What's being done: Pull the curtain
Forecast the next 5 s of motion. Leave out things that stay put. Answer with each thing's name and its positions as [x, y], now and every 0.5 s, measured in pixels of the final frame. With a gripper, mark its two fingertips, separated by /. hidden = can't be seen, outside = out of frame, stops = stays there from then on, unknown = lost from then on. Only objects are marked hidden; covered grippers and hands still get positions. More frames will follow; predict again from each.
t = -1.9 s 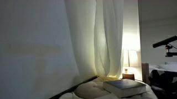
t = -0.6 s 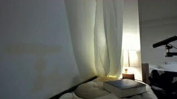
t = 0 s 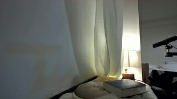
gripper: outside outside [168, 24]/[171, 19] [159, 26]/[159, 23] [158, 26]/[158, 22] [143, 17]/[142, 13] [138, 19]/[136, 17] [134, 27]/[132, 26] [132, 30]/[130, 30] [124, 44]/[122, 45] [122, 51]/[119, 54]

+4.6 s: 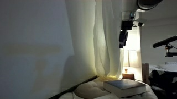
sheer white curtain: [109, 39] [108, 39] [107, 39] [106, 39] [106, 39] [106, 39] [106, 38] [110, 38] [117, 37] [131, 39] [149, 40]
gripper: [123, 46]/[121, 48] [120, 51]/[118, 55] [109, 51]/[108, 55] [107, 53]/[107, 58] [106, 53]/[105, 59] [104, 56]/[104, 59] [105, 57]/[105, 57] [110, 44]/[110, 44] [122, 28]/[122, 28] [142, 10]/[142, 10] outside

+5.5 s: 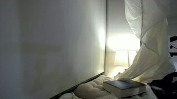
sheer white curtain: [152, 40] [147, 42] [150, 40] [163, 35] [158, 43] [150, 49] [133, 50] [125, 51] stops
gripper: [158, 1]/[158, 1] outside outside outside outside outside [150, 2]/[155, 4] [147, 0]/[154, 2] [142, 8]/[149, 8] [140, 31]/[150, 33] [139, 25]/[147, 26]

